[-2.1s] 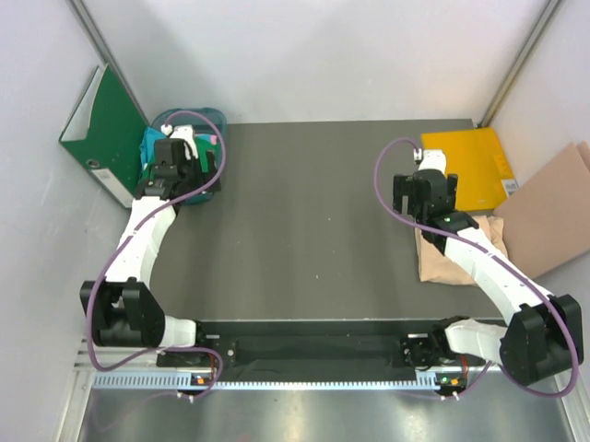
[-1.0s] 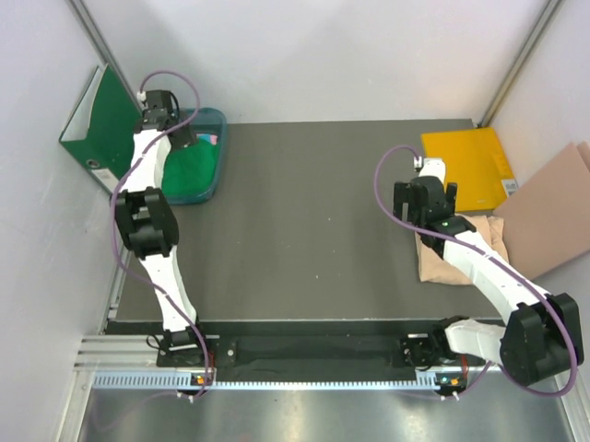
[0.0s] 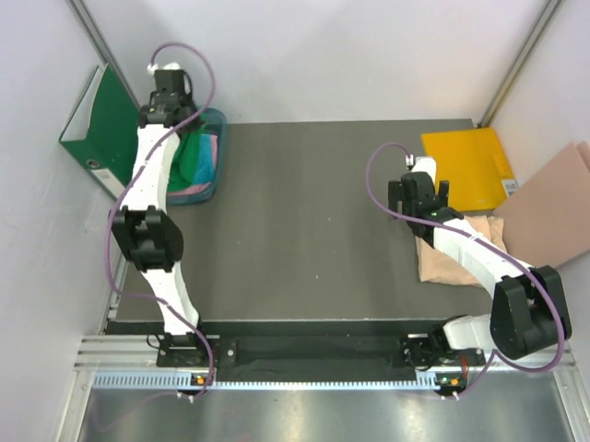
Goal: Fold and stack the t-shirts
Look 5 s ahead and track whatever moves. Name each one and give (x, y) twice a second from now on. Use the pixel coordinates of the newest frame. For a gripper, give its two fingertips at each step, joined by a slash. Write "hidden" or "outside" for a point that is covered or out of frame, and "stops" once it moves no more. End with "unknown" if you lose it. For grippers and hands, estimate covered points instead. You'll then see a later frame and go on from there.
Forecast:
green t-shirt: (182, 157) (302, 169) (339, 236) (328, 237) (327, 237) (343, 212) (371, 177) (385, 187) (327, 233) stops
robot's left gripper: (197, 126)/(197, 126) (325, 136)/(325, 136) (285, 234)/(285, 234) (268, 230)/(290, 227) (267, 227)/(291, 225) (260, 223)/(283, 221) (231, 203)/(254, 198) (232, 210)/(256, 205) (229, 206)/(258, 200) (274, 217)/(301, 218) (316, 223)/(337, 231)
robot's right gripper: (400, 206)/(433, 207) (422, 200)/(455, 209) (410, 205)/(440, 213) (361, 230)/(380, 232) (359, 230)/(360, 230) (361, 198)/(361, 198) (451, 110)/(451, 110) (382, 141)/(382, 141) (287, 227)/(313, 206) (349, 202)/(379, 198) (356, 208)/(386, 208)

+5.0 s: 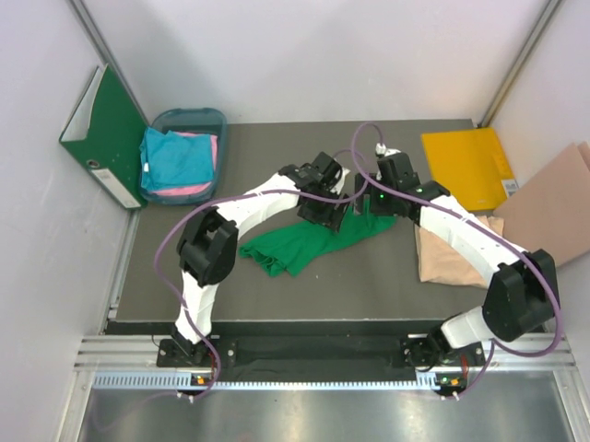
green t-shirt: (327, 233) (327, 233) (327, 233) (327, 233) (327, 232) (322, 229) (313, 225) (313, 223) (313, 212) (326, 226) (333, 234)
robot's left gripper: (316, 223)/(337, 231) (322, 232)/(323, 232) (313, 220)/(328, 226) (323, 229)/(338, 238) (322, 231)/(322, 231) (296, 197)/(296, 197) (278, 189)/(278, 189) (279, 191)/(279, 191) (255, 178)/(255, 178) (247, 183)/(247, 183) (246, 184)/(246, 184)
robot's right gripper: (356, 208)/(386, 208) (377, 196)/(408, 201) (381, 201)/(411, 205) (387, 200)/(418, 205) (391, 201)/(421, 207) (398, 200)/(427, 207) (376, 180)/(397, 185) (364, 187)/(377, 189) (380, 166)/(380, 166) (390, 268)/(406, 269) (380, 228)/(407, 229)

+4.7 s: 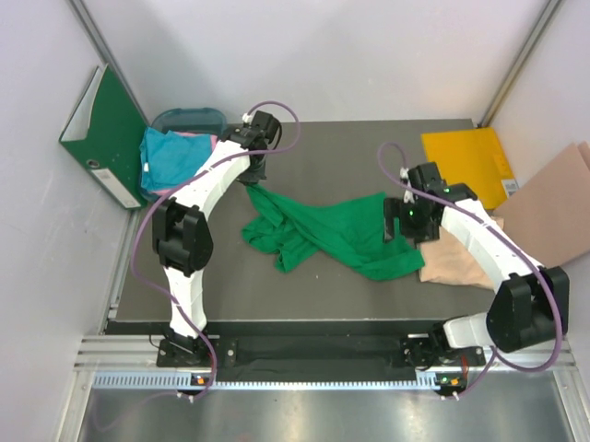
green t-shirt: (333, 234) (333, 234) (333, 234) (323, 225) (319, 180) (318, 161) (309, 180) (313, 209) (323, 233) (320, 227) (320, 235)
robot's left gripper: (246, 184)/(246, 184) (246, 185)/(246, 185) (245, 186)/(245, 186) (236, 177)/(236, 177) (226, 151)/(226, 151) (202, 110)/(202, 110) (159, 106)/(159, 106) (175, 93)/(175, 93) (241, 149)/(241, 149) (243, 140)/(243, 140) (230, 161)/(259, 162)
robot's right gripper: (386, 241)/(415, 242) (377, 223)/(403, 224) (372, 193)/(392, 194) (381, 194)/(381, 194) (413, 113)/(413, 113) (443, 118)/(443, 118) (492, 122)/(492, 122) (466, 158)/(466, 158) (418, 149)/(418, 149) (411, 140)/(411, 140) (414, 145)/(414, 145)

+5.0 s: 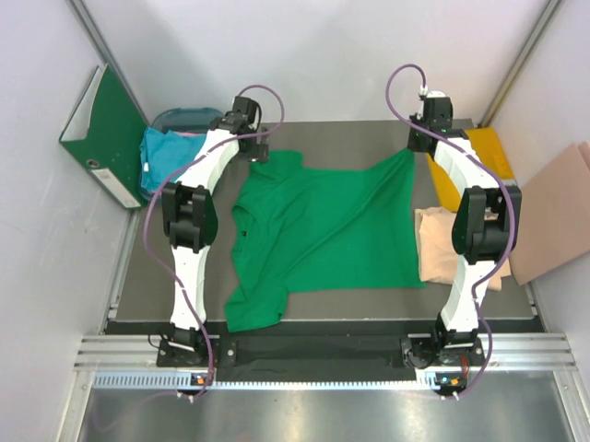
green t-shirt: (320, 236) (320, 236) (320, 236) (315, 228) (304, 214) (301, 225) (300, 236) stops
robot's left gripper: (231, 162)/(260, 162) (241, 158)/(262, 153) (262, 153)/(266, 151) (256, 144)/(256, 144) (237, 99)/(237, 99) (237, 155)/(237, 155) (225, 167)/(225, 167) (221, 201)/(221, 201) (206, 239)/(235, 227) (239, 223)/(266, 217) (260, 217)/(260, 217)
robot's right gripper: (413, 145)/(413, 145) (408, 152)/(408, 152) (404, 154)/(404, 154) (403, 155)/(403, 155) (403, 146)/(403, 146) (400, 177)/(400, 177) (398, 197)/(402, 198) (384, 199)/(412, 205) (383, 197)/(410, 203) stops

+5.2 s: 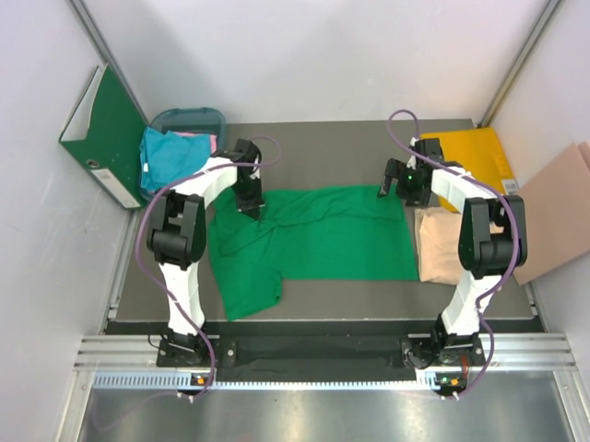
green t-shirt: (302, 240) (302, 240) (302, 240) (302, 240) (302, 235) (307, 222) (310, 214) stops
robot's left gripper: (260, 219)/(260, 219) (239, 259)/(270, 259) (238, 205)/(267, 204) (247, 202)/(258, 200) (258, 197)/(258, 197) (271, 178)/(271, 178) (248, 167)/(275, 159) (245, 241)/(274, 243) (250, 267)/(279, 273) (262, 270)/(279, 275) (261, 260)/(261, 260)
robot's right gripper: (379, 196)/(405, 204) (375, 197)/(401, 205) (378, 190)/(405, 197) (386, 190)/(398, 192) (388, 189)/(388, 189) (397, 175)/(397, 175) (388, 166)/(417, 169) (389, 214)/(417, 222) (382, 238)/(406, 254) (390, 231)/(408, 252) (401, 239)/(401, 239)

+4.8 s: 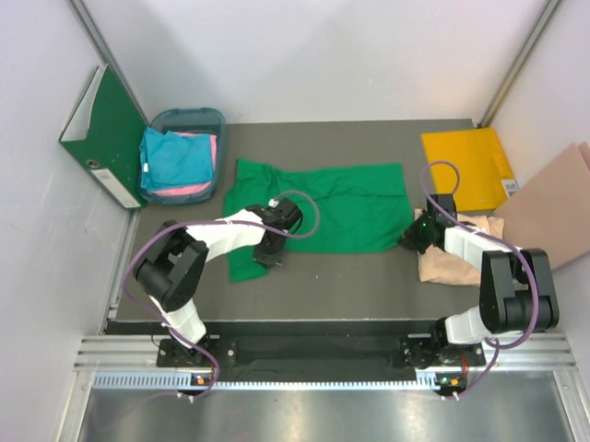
green t-shirt: (310, 213) (312, 204) (314, 196) (316, 192) (316, 192) (316, 192) (316, 192) (316, 193) (321, 193) (327, 198) (328, 199)
robot's left gripper: (267, 267)/(267, 267) (256, 231)/(256, 231) (254, 200)/(254, 200) (258, 177)/(258, 177) (239, 169)/(265, 177) (237, 192)/(267, 193) (237, 228)/(264, 215) (263, 210)/(264, 210) (266, 185)/(266, 185) (272, 176)/(294, 163) (290, 243)/(311, 227)
robot's right gripper: (400, 241)/(400, 241) (404, 221)/(404, 221) (398, 201)/(398, 201) (380, 186)/(402, 201) (380, 188)/(404, 201) (391, 172)/(419, 179) (386, 172)/(413, 177) (388, 186)/(388, 186) (390, 210)/(390, 210) (358, 256)/(383, 255) (360, 226)/(386, 225)

